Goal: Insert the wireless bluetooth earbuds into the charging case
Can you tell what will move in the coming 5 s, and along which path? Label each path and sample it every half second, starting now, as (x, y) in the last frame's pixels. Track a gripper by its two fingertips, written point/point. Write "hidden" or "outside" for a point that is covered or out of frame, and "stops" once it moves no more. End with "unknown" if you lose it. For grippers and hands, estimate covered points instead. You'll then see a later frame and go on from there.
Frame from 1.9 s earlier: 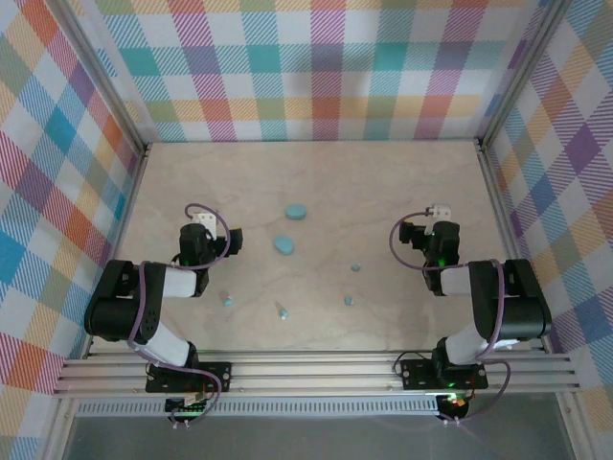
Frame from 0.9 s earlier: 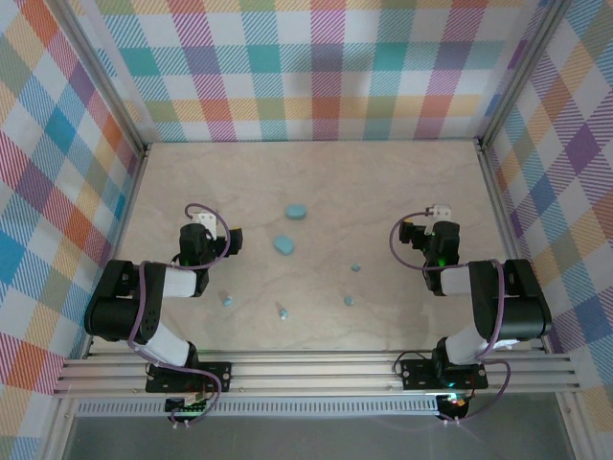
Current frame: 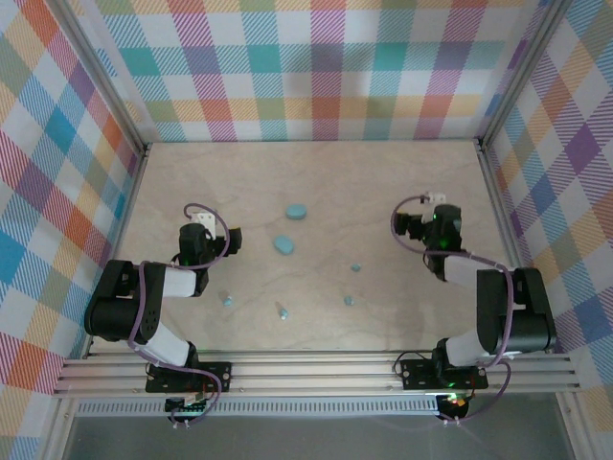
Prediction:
teal earbud charging case: (284, 245) (284, 245) (284, 245) (284, 245) (284, 246) hidden hidden (322, 240) (323, 241) (324, 238) (324, 228)
robot's left gripper: (202, 229)/(233, 229) (192, 211)/(222, 200) (261, 239)/(283, 231) (275, 247)/(291, 241) (278, 247)/(293, 242) (289, 247)/(301, 248) (310, 237)/(320, 241) (316, 237)/(323, 246) (322, 241)/(327, 252) (325, 238)/(330, 249) (309, 221)/(323, 241)
robot's right gripper: (402, 213)/(433, 212) (346, 201)/(373, 194) (341, 230)/(361, 226) (348, 245)/(370, 241) (349, 247)/(371, 243) (352, 235)/(373, 238) (346, 221)/(360, 230) (339, 231)/(352, 239) (326, 239)/(338, 246) (323, 241)/(329, 245) (326, 234)/(329, 237)

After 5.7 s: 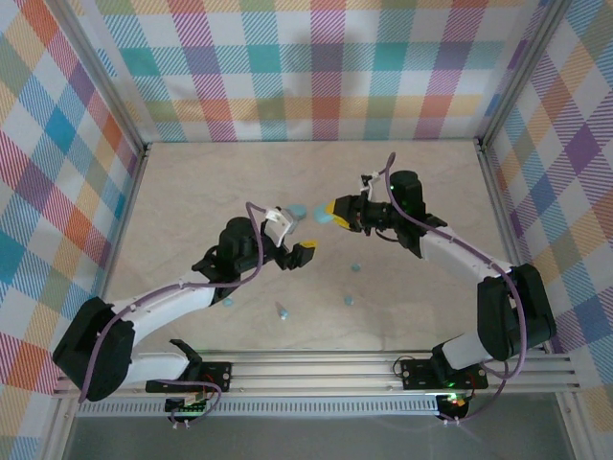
teal earbud charging case: (324, 215) (323, 209) (323, 208) (324, 207) (324, 207) (318, 207) (313, 221) (308, 238) (307, 243) stops
robot's left gripper: (298, 223)/(315, 242) (313, 206)/(324, 223) (317, 203)/(325, 218) (319, 205)/(326, 217) (321, 208)/(325, 215) (315, 208)/(319, 216) (302, 231)/(306, 239) (302, 241)/(304, 250) (302, 246)/(304, 254) stops
robot's right gripper: (327, 210)/(329, 214) (327, 206)/(328, 210) (327, 205)/(328, 210) (328, 205)/(329, 210) (328, 204)/(329, 209) (336, 200)/(342, 209) (343, 224)/(354, 211) (327, 254)/(336, 228) (314, 249)/(324, 223) (313, 253)/(320, 227) (311, 255)/(318, 229)

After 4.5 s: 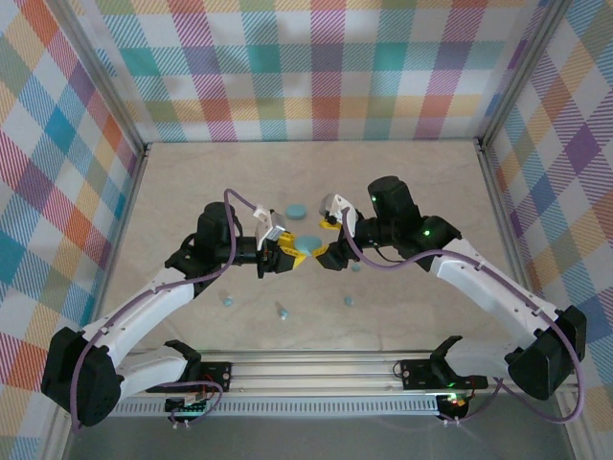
teal earbud charging case: (307, 244) (307, 245) (306, 243) (306, 242) (305, 245) (304, 243) (300, 235) (296, 237) stops
robot's left gripper: (302, 246)/(304, 255) (302, 247)/(304, 256) (302, 245)/(304, 253) (301, 244)/(303, 252) (301, 251)/(303, 259) (299, 247)/(302, 255) (294, 240)/(299, 246) (290, 244)/(295, 250) stops
robot's right gripper: (313, 253)/(320, 227) (311, 254)/(318, 229) (311, 249)/(320, 224) (310, 247)/(319, 223) (311, 232)/(323, 209) (310, 230)/(324, 211) (315, 217)/(334, 206) (346, 236)/(361, 235) (349, 258)/(357, 260) (349, 258)/(356, 257) (350, 266)/(356, 261)

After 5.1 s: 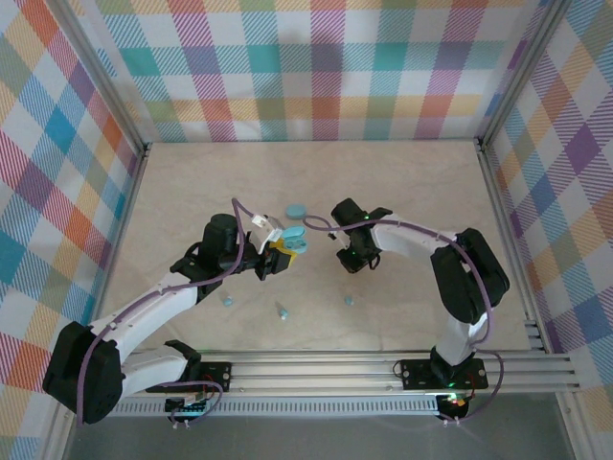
robot's right gripper: (351, 265)/(357, 261) (351, 268)/(357, 263) (350, 269)/(356, 264) (354, 261)/(357, 259) (355, 243)/(358, 243) (350, 247)/(362, 248) (352, 243)/(364, 241) (349, 247)/(360, 243) (351, 251)/(360, 246) (352, 254)/(358, 251) (350, 255)/(352, 254)

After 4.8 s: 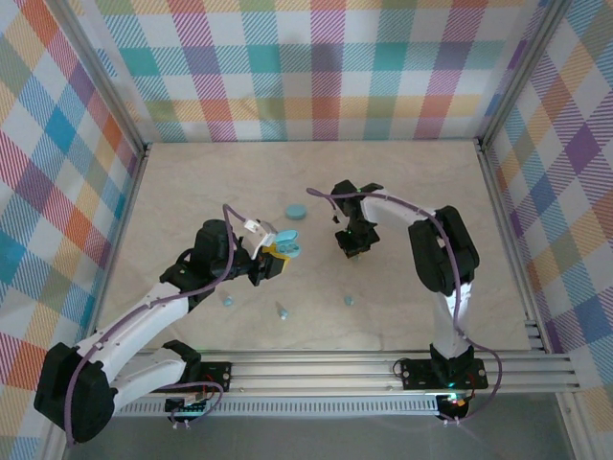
first teal earbud: (356, 255) (336, 251) (317, 247) (300, 244) (299, 244) (299, 244) (299, 247) (299, 247) (298, 246) (289, 245) (286, 247)
robot's right gripper: (352, 255)/(355, 254) (342, 240)/(344, 240) (314, 240)/(316, 240) (304, 238)/(305, 237) (302, 240)/(303, 239) (301, 240)/(303, 239) (300, 244)/(306, 241) (298, 244)/(307, 240) (303, 239)/(315, 234) (312, 231)/(323, 227) (341, 267)/(351, 265)

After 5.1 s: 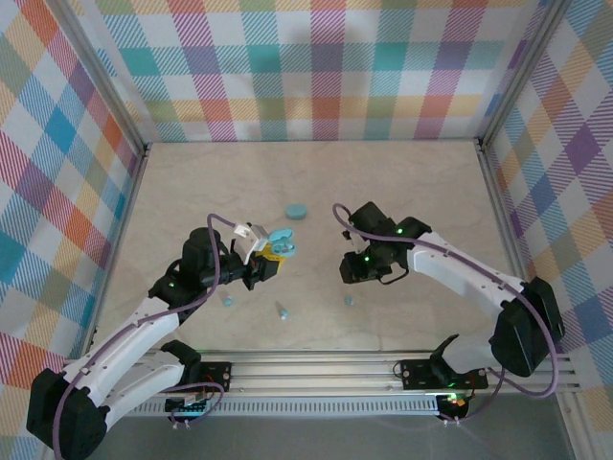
teal earbud charging case: (282, 243) (282, 246) (283, 247) (283, 247) (283, 247) (282, 247) (283, 247) (292, 245) (310, 239) (323, 235) (330, 233)
first teal earbud: (285, 247) (285, 250) (286, 251) (286, 251) (286, 251) (286, 251) (287, 250) (296, 249) (314, 242) (328, 238) (335, 237)
second teal earbud: (349, 301) (349, 301) (349, 301) (349, 301) (349, 301) (351, 299) (352, 290) (350, 273) (347, 257) (341, 243) (331, 233)
robot's left gripper: (276, 250)/(282, 257) (277, 253)/(282, 260) (277, 254)/(283, 261) (277, 254)/(283, 261) (277, 255)/(282, 262) (277, 254)/(282, 261) (277, 255)/(282, 262) (283, 251)/(288, 257) (305, 246)/(310, 253) (321, 240)/(326, 247) (327, 236)/(333, 244)
robot's right gripper: (346, 277)/(355, 275) (349, 293)/(355, 292) (347, 298)/(353, 296) (342, 302)/(351, 299) (341, 302)/(350, 299) (346, 300)/(353, 298) (349, 294)/(354, 292) (348, 266)/(351, 266) (347, 249)/(350, 249) (338, 233)/(340, 233) (329, 230)/(332, 230)

